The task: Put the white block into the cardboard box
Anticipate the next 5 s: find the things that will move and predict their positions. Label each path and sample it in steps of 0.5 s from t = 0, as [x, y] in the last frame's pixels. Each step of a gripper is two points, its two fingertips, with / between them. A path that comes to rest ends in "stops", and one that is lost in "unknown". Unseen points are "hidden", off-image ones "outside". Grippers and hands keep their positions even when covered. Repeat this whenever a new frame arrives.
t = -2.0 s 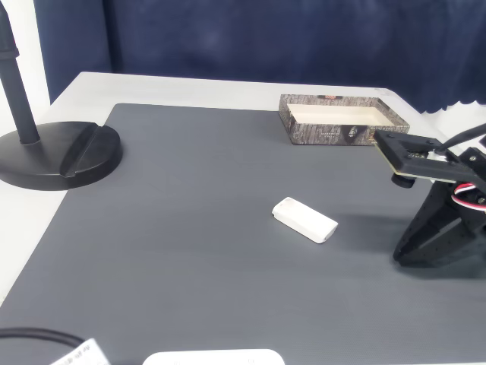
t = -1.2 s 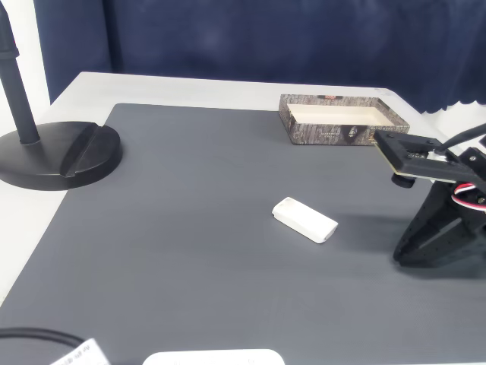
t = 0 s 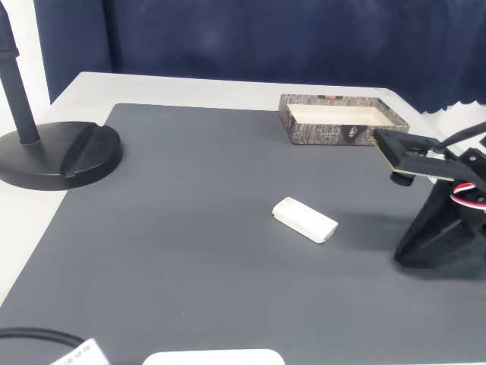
black gripper: [403, 265]/[396, 259] [399, 237]/[394, 231] [372, 218]/[368, 212] [330, 204]/[326, 199] [315, 196]/[313, 191] [322, 195]/[323, 192] [321, 198]/[330, 193] [304, 202]/[325, 191] [291, 206]/[321, 190] [289, 213]/[318, 195] [288, 221]/[315, 199]

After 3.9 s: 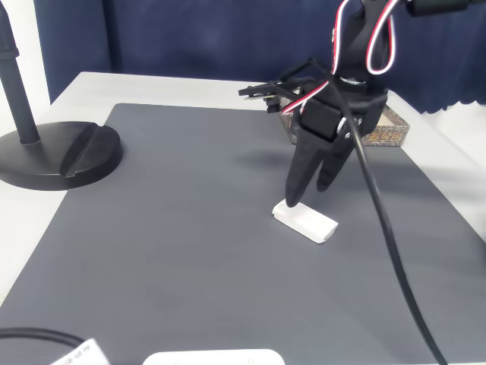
white block: [305, 220] [305, 220] [305, 220] [305, 220] [305, 220] [305, 220] [306, 219] [314, 216] [322, 213] [330, 188] [339, 150]
black gripper: [291, 205]/[321, 189] [290, 212]/[318, 194] [289, 219]/[315, 198] [287, 227]/[312, 203] [286, 235]/[309, 208] [287, 236]/[312, 209] [291, 236]/[315, 209] [301, 230]/[323, 206] [311, 224]/[330, 203] [321, 198]/[339, 180] [330, 157]/[348, 143]

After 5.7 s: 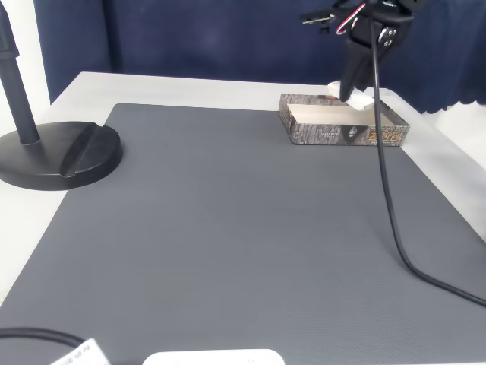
white block: [352, 96] [353, 97] [351, 100] [348, 103] [344, 107] [340, 113] [336, 118] [332, 121] stops
black gripper: [343, 100]/[360, 90] [345, 102]/[361, 92] [347, 106]/[353, 95] [350, 111]/[346, 98] [348, 115]/[340, 101] [344, 120]/[337, 106] [339, 124]/[333, 110] [339, 125]/[329, 108] [341, 115]/[332, 101] [343, 103]/[338, 93] [350, 104]/[346, 98]

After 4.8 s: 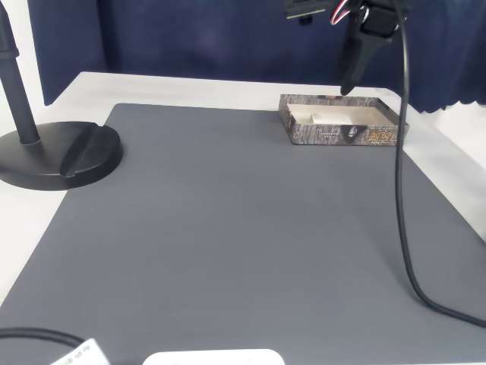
black gripper: [344, 95]/[341, 88] [358, 118]/[353, 112] [372, 145]/[366, 140] [387, 192]/[380, 186] [402, 238]/[394, 232] [407, 260]/[399, 254] [406, 267]/[398, 261] [406, 271]/[398, 265] stops

